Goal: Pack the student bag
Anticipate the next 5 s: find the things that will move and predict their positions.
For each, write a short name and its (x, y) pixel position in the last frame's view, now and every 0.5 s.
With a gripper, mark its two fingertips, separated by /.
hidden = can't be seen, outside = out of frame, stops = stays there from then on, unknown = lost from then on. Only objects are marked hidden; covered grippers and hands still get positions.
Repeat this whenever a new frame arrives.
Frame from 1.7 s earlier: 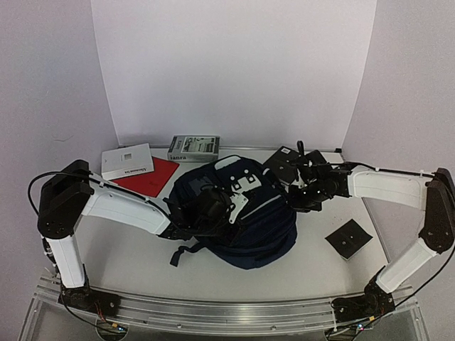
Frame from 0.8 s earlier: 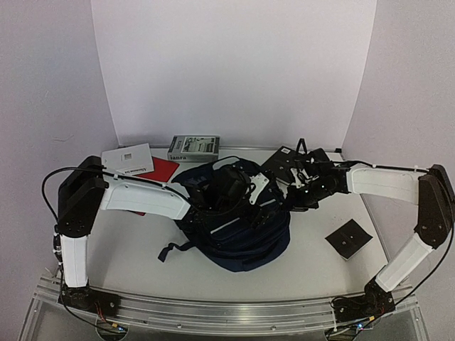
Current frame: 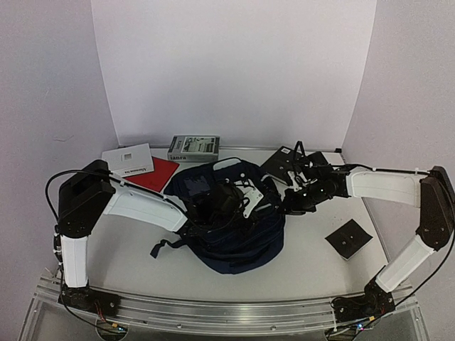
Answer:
navy blue backpack: (226, 215) (212, 219) (214, 222) (215, 223) (216, 224) (221, 224) (226, 222) (227, 220) (227, 220) (228, 210) (230, 202)
left gripper: (256, 222)/(248, 233) (240, 227)/(230, 239) (257, 221)/(244, 236) (222, 197)/(215, 210) (190, 202)/(187, 209) (199, 198)/(196, 202) (199, 183)/(192, 188) (169, 216)/(151, 230) (169, 233)/(165, 246) (172, 208)/(161, 221) (173, 186)/(156, 199)
right gripper: (278, 207)/(280, 210) (261, 209)/(263, 212) (269, 197)/(280, 201) (269, 200)/(282, 204) (266, 207)/(273, 212) (267, 226)/(271, 231) (261, 227)/(268, 235) (265, 217)/(270, 224) (274, 219)/(277, 223) stops

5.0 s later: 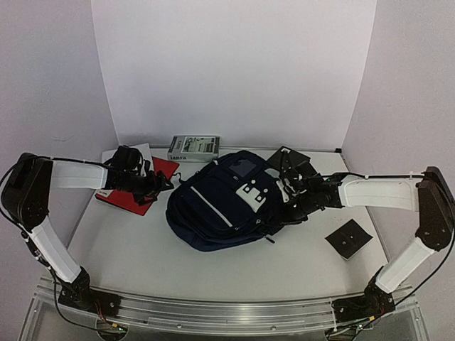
navy blue backpack: (230, 202) (230, 202) (231, 202) (231, 202) (231, 202) (231, 202) (234, 204) (237, 206) stops
left gripper: (173, 186)/(156, 199) (174, 203)/(165, 212) (176, 219)/(173, 224) (176, 221)/(174, 225) (176, 221)/(175, 224) (176, 221)/(175, 224) (177, 223)/(176, 226) (178, 225)/(177, 229) (182, 226)/(181, 229) (177, 216)/(174, 221) (180, 214)/(176, 221)
right gripper: (275, 220)/(279, 223) (270, 221)/(274, 225) (265, 222)/(270, 228) (260, 221)/(265, 227) (256, 219)/(261, 226) (254, 224)/(257, 229) (235, 234)/(238, 238) (208, 234)/(211, 237) (196, 224)/(199, 227) (191, 206)/(198, 212) (197, 203)/(207, 210)

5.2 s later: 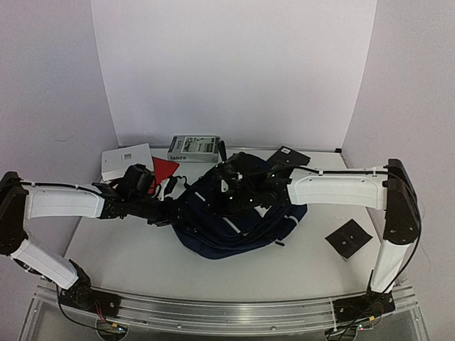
navy blue backpack: (237, 209) (237, 209) (237, 209) (235, 210) (232, 210) (232, 211) (230, 216) (239, 220) (249, 222) (249, 223) (237, 219)
left gripper: (186, 217)/(181, 224) (196, 224)/(193, 231) (197, 227)/(196, 231) (195, 221)/(194, 224) (193, 215)/(192, 218) (190, 211)/(188, 214) (175, 197)/(175, 198) (185, 185)/(184, 187) (202, 180)/(202, 183) (205, 179)/(204, 181) (178, 166)/(167, 173)
right gripper: (205, 209)/(214, 215) (212, 207)/(218, 212) (215, 212)/(221, 217) (211, 222)/(216, 228) (207, 233)/(212, 239) (207, 234)/(212, 239) (218, 222)/(223, 227) (229, 211)/(232, 216) (232, 210)/(236, 215) (231, 211)/(235, 216) (216, 205)/(220, 210)

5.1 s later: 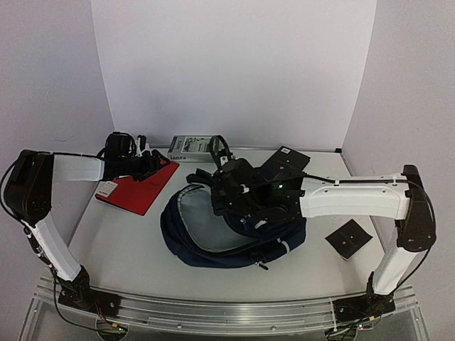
black book with barcode: (284, 166) (285, 165) (285, 165) (285, 165) (285, 165) (283, 164) (280, 160) (278, 158) (279, 152) (283, 139) (282, 128)
left gripper: (171, 162)/(157, 170) (154, 169)/(138, 179) (151, 177)/(132, 191) (150, 178)/(131, 192) (148, 177)/(128, 190) (147, 176)/(127, 190) (146, 176)/(127, 190) (146, 177)/(126, 191) (146, 178)/(126, 192) (145, 176)/(125, 191) (150, 174)/(130, 188)
right gripper: (212, 203)/(215, 208) (206, 196)/(215, 202) (262, 156)/(272, 161) (294, 166)/(302, 175) (293, 167)/(299, 174) (288, 169)/(294, 177) (286, 165)/(291, 174) (284, 159)/(287, 166) (284, 151)/(286, 156) (290, 138)/(292, 142) (292, 128)/(293, 132)

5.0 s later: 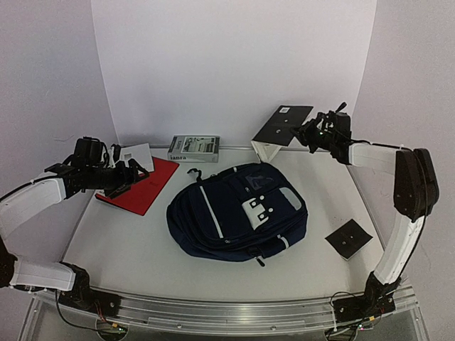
navy blue backpack: (237, 212) (237, 213) (237, 215) (237, 222) stops
black book with barcode: (282, 129) (285, 116) (255, 170) (223, 196) (209, 198) (203, 190) (199, 190) (161, 190) (135, 191) (130, 192) (135, 192)
left gripper: (149, 174)/(130, 188) (154, 172)/(136, 185) (159, 181)/(144, 195) (173, 186)/(161, 200) (183, 185)/(174, 198) (186, 182)/(182, 194) (181, 185)/(179, 190) (145, 184)/(144, 188) (125, 186)/(124, 189) (122, 186)/(121, 190) (127, 186)/(125, 190)
right gripper: (291, 129)/(292, 133) (300, 117)/(301, 121) (272, 167)/(273, 172) (237, 187)/(238, 192) (224, 191)/(225, 195) (219, 184)/(220, 188) (219, 181)/(227, 195) (225, 176)/(235, 185) (192, 216)/(200, 225) (181, 228)/(188, 236) (188, 224)/(192, 229)

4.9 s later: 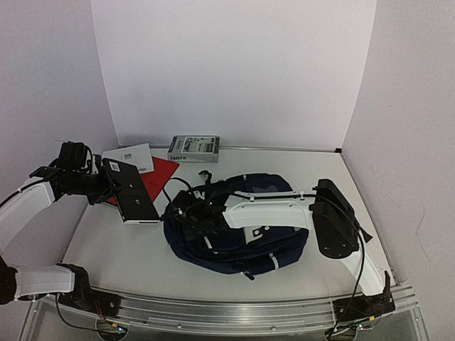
navy blue backpack: (237, 223) (244, 220) (247, 220) (239, 221) (238, 221) (238, 221) (238, 221) (239, 221) (239, 221) (241, 221) (243, 220)
black book with barcode: (131, 192) (147, 191) (162, 202) (195, 217) (209, 218) (220, 218) hidden hidden hidden hidden hidden
left gripper: (124, 186)/(122, 190) (136, 185)/(134, 189) (149, 196)/(147, 199) (181, 209)/(179, 212) (194, 205)/(193, 209) (205, 200)/(203, 204) (212, 201)/(210, 206) (218, 209)/(215, 215) (223, 216)/(220, 223) (214, 210)/(210, 219) (187, 200)/(179, 210)
right gripper: (182, 229)/(187, 235) (203, 207)/(206, 213) (221, 196)/(223, 201) (217, 193)/(219, 198) (218, 191)/(220, 196) (220, 190)/(222, 195) (221, 189)/(223, 194) (221, 189)/(223, 194) (221, 189)/(223, 194) (221, 180)/(227, 189) (238, 156)/(247, 170)

